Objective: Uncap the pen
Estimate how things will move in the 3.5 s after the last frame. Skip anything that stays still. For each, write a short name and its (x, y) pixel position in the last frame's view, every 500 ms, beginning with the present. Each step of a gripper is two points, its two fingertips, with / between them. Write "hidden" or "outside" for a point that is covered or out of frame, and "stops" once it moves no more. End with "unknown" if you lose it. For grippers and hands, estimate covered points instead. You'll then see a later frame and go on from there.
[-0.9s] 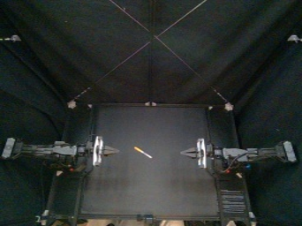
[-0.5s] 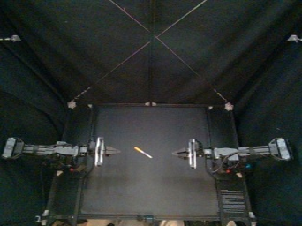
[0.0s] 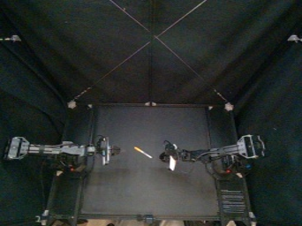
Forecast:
white pen with orange cap: (143, 152) (143, 152) (143, 152) (143, 152) (143, 153) (141, 153) (139, 152) (136, 152)
robot's left gripper: (123, 151)/(123, 151) (123, 151)/(123, 151) (123, 150)/(123, 151) (123, 149)/(123, 151) (123, 148)/(123, 151) (123, 144)/(123, 153) (128, 146)/(128, 156) (129, 146)/(130, 156)
robot's right gripper: (162, 161)/(162, 161) (154, 160)/(157, 151) (151, 161)/(153, 153) (150, 161)/(153, 152) (152, 159)/(153, 156) (149, 156)/(150, 152) (146, 158)/(146, 155) (147, 157)/(147, 154)

